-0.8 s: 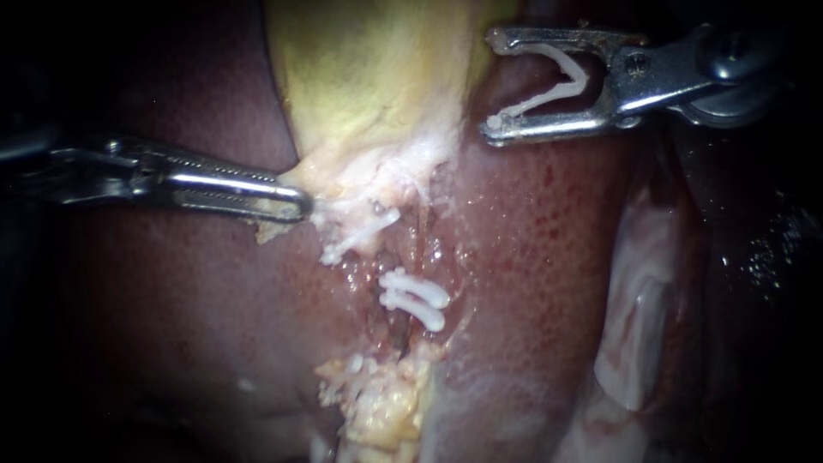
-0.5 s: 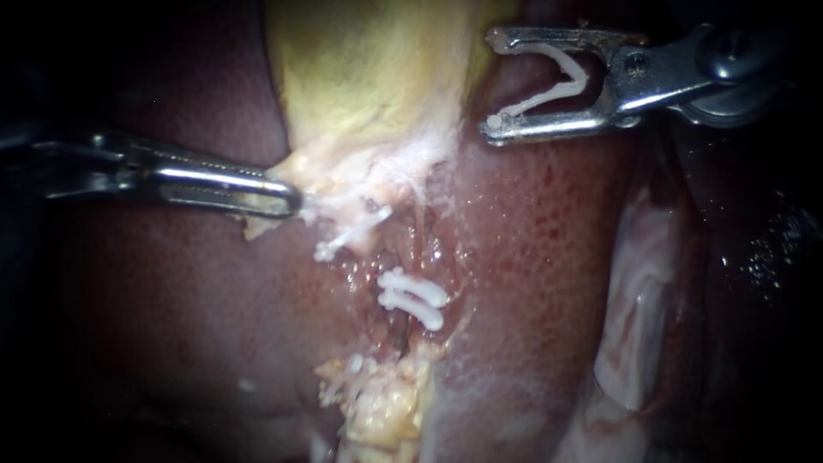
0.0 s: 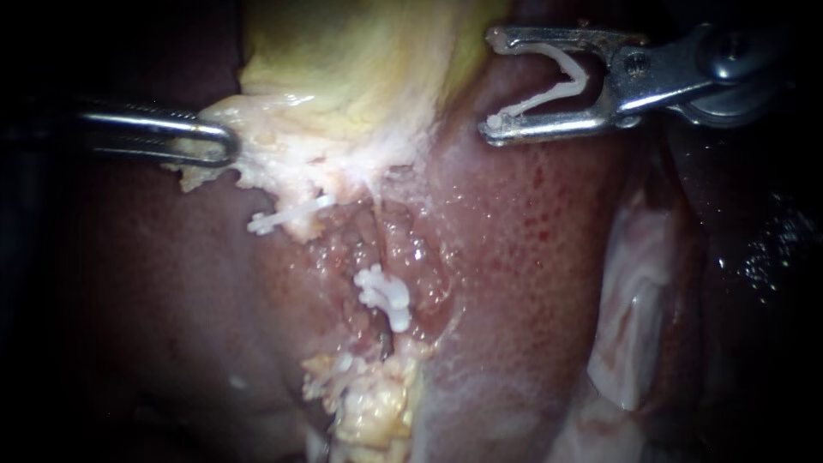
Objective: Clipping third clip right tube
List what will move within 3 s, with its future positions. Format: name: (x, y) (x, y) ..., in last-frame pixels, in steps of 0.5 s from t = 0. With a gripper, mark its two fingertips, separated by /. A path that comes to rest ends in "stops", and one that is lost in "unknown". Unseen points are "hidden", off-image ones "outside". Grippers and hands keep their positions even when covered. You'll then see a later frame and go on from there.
white surgical clip: (545, 80) (521, 159) (459, 239) (419, 234) (393, 235) (387, 242) (379, 244)
pair of white clips: (385, 296) (386, 297) (386, 297) (387, 300) (388, 303) (392, 307) (400, 307)
right gripper: (489, 37)/(481, 130) (469, 123)/(462, 207) (408, 212)/(403, 280) (371, 211)/(366, 269) (345, 214)/(340, 266) (333, 225)/(333, 271) (325, 242)/(329, 260)

